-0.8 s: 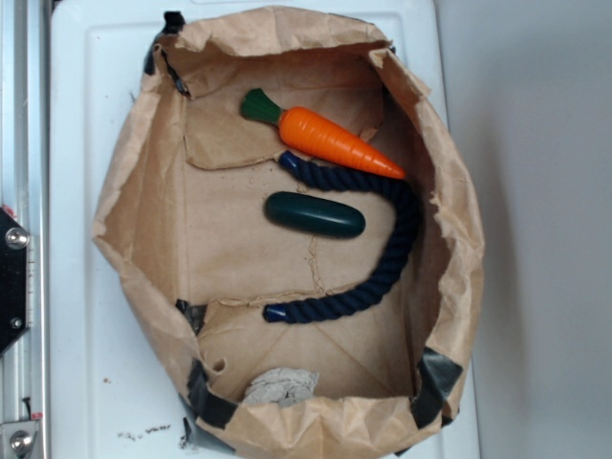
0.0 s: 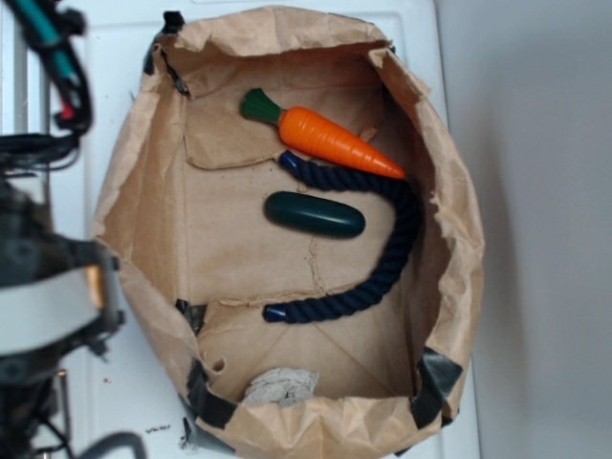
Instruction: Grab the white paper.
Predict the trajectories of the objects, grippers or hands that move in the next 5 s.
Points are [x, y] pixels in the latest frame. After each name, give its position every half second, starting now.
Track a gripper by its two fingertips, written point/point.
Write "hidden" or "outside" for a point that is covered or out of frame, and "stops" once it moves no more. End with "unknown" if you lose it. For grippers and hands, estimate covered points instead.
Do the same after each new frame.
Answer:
crumpled white paper: [280, 393] [280, 393] [280, 393] [280, 393] [280, 393] [280, 393] [280, 393] [280, 393] [280, 393] [278, 393] [265, 395]
black robot gripper: outside outside [226, 206]/[292, 151] [282, 273]/[345, 227] [264, 306]/[332, 271] [256, 311]/[327, 290] [252, 315]/[329, 307] [252, 329]/[331, 330] [260, 361]/[335, 363] [248, 380]/[323, 385] [231, 370]/[304, 379]

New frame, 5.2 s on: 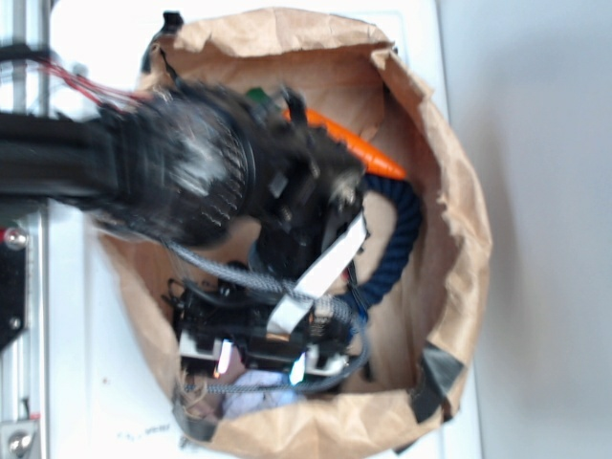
crumpled white paper: [260, 396] [262, 397] [265, 398] [266, 399] [262, 397] [254, 393] [257, 392] [257, 382] [251, 331] [270, 277] [288, 186]
black robot gripper: [224, 366]/[296, 377] [232, 362]/[307, 372] [241, 359]/[317, 367] [244, 359]/[321, 368] [228, 377]/[302, 390] [217, 384]/[287, 402] [230, 387]/[282, 402] [235, 379]/[279, 389] [228, 327]/[274, 331] [247, 282]/[291, 266] [268, 201]/[298, 164]

